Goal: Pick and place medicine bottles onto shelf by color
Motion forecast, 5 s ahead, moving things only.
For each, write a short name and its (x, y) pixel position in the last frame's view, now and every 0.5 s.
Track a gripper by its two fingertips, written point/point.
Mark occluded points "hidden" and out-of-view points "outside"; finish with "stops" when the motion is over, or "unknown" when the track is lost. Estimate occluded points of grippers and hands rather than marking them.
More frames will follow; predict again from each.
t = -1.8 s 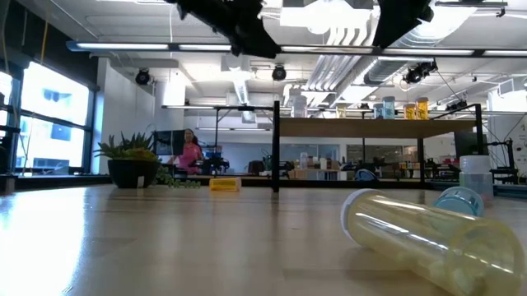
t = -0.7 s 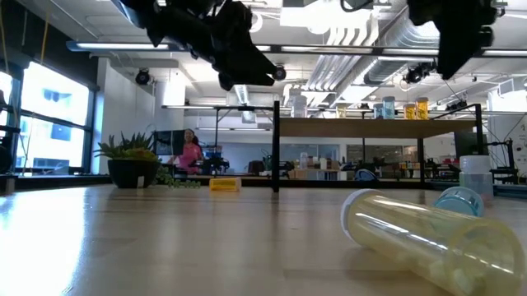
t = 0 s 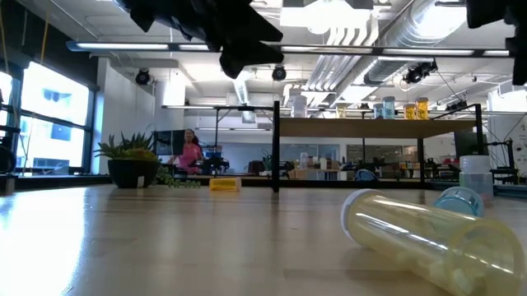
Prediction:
pale yellow pill bottle: hidden hidden hidden hidden hidden hidden hidden (441, 90) (414, 83) (381, 74) (360, 74)
robot's left gripper: (285, 61)/(285, 45) (285, 47)/(283, 25) (285, 45)/(282, 22) (285, 46)/(282, 22) (285, 46)/(282, 22) (285, 46)/(282, 22) (282, 61)/(282, 41) (275, 83)/(277, 72) (264, 99)/(267, 92) (257, 106)/(259, 102) (251, 110)/(254, 107)
robot's right gripper: (522, 75)/(522, 85) outside outside outside outside outside outside (477, 71)/(476, 82) (381, 70)/(383, 77) (363, 67)/(366, 71) (360, 65)/(364, 68)

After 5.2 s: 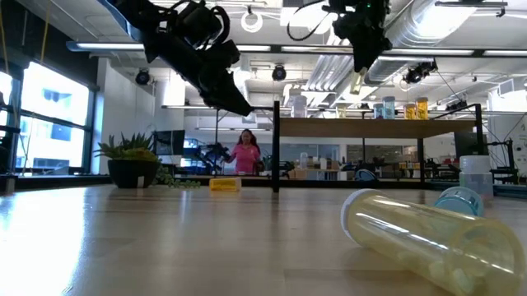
pale yellow pill bottle: (358, 80) (352, 100) (351, 105) (346, 105) stops
robot's left gripper: (248, 113)/(250, 110) (242, 116)/(245, 114) (241, 116)/(245, 115) (241, 116)/(245, 115) (241, 116)/(245, 115) (241, 116)/(245, 115) (241, 116)/(245, 115) (241, 116)/(245, 115) (236, 123)/(239, 120) (226, 136)/(228, 134) (219, 143)/(220, 145)
robot's right gripper: (359, 72)/(363, 74) (351, 92)/(355, 94) (350, 98)/(353, 99) (346, 96)/(349, 98) (348, 102)/(350, 103) (347, 102)/(351, 103) (346, 103)/(349, 104) (338, 88)/(342, 90) (337, 69)/(339, 72) (367, 65)/(368, 69) (372, 77)/(373, 82)

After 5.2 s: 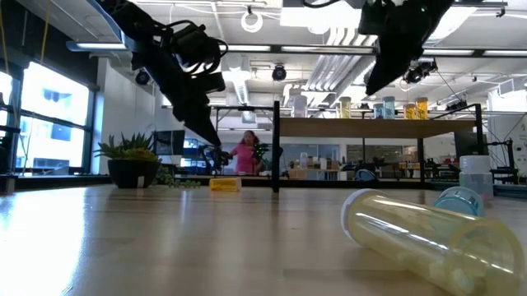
orange pill bottle: (225, 184) (225, 184) (225, 184) (225, 184) (225, 184) (225, 184) (245, 173) (300, 119) (325, 74) (326, 58) (325, 58)
robot's left gripper: (218, 143)/(220, 145) (222, 147)/(222, 149) (221, 169)/(220, 172) (222, 180)/(221, 183) (220, 184)/(220, 187) (219, 185)/(219, 186) (234, 182)/(232, 181) (305, 129)/(305, 127) (328, 77)/(331, 75) (323, 67)/(327, 66) (323, 67)/(327, 66)
robot's right gripper: (369, 89)/(369, 94) (358, 101)/(359, 106) (358, 101)/(359, 107) (358, 101)/(359, 107) (356, 99)/(357, 105) (355, 98)/(356, 104) (351, 93)/(353, 101) (346, 81)/(348, 91) (336, 15)/(335, 27) (329, 3)/(332, 18) (319, 34)/(324, 47)

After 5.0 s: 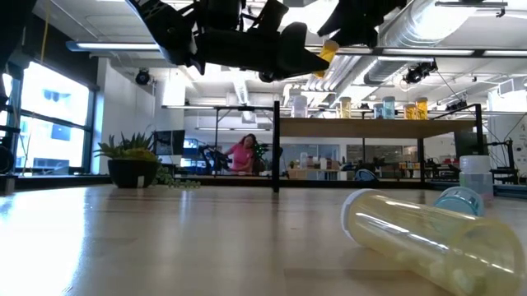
orange pill bottle: (325, 58) (325, 59) (325, 59) (326, 60) (342, 60) (378, 58) (413, 62) (438, 79) (443, 95) (439, 103) (435, 104)
robot's left gripper: (323, 67)/(327, 66) (323, 67)/(327, 66) (323, 67)/(326, 66) (323, 67)/(327, 66) (317, 73)/(327, 71) (307, 63)/(316, 62) (294, 64)/(301, 61) (286, 82)/(293, 79) stops
robot's right gripper: (319, 34)/(324, 47) (322, 45)/(328, 57) (324, 48)/(326, 54) (324, 48)/(326, 54) (334, 48)/(337, 53) (373, 49)/(378, 52) (410, 58)/(416, 60) (434, 72)/(441, 73) (433, 92)/(441, 93) (428, 99)/(436, 99) (428, 100)/(436, 100)

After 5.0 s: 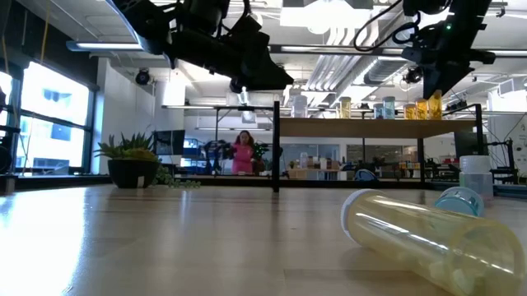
robot's left gripper: (285, 85)/(292, 82) (285, 85)/(292, 82) (285, 87)/(291, 84) (285, 90)/(291, 87) (285, 84)/(291, 80) (279, 71)/(282, 66) (271, 80)/(275, 74) (269, 74)/(271, 63) (268, 69)/(269, 57) stops
robot's right gripper: (428, 100)/(436, 100) (428, 99)/(438, 99) (421, 90)/(432, 89) (416, 79)/(425, 81) (413, 66)/(419, 69) (425, 86)/(430, 89) (442, 112)/(447, 116) (472, 105)/(476, 112) (500, 127)/(503, 132) outside (510, 154)/(512, 156)

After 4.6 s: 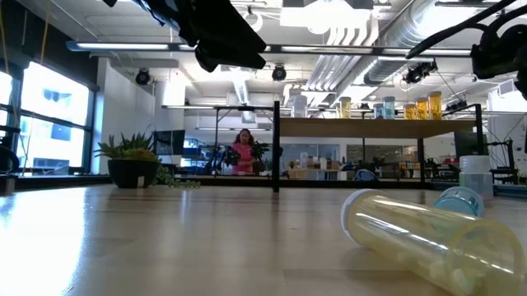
clear bottle with white cap: (476, 181) (476, 181) (476, 181) (476, 181) (476, 181) (476, 181) (473, 181) (466, 180) (466, 180) (466, 179) (464, 176)
robot's left gripper: (268, 69)/(269, 57) (268, 69)/(269, 57) (274, 59)/(277, 45) (274, 59)/(277, 45) (274, 59)/(277, 46) (274, 59)/(276, 46) (274, 59)/(276, 49) (274, 60)/(276, 51) stops
robot's right gripper: outside (511, 151)/(513, 154) outside outside (519, 170)/outside (485, 192)/(505, 189) (464, 198)/(482, 195) (466, 198)/(477, 196) (467, 199)/(478, 197) (457, 199)/(476, 196) (455, 198)/(468, 195)

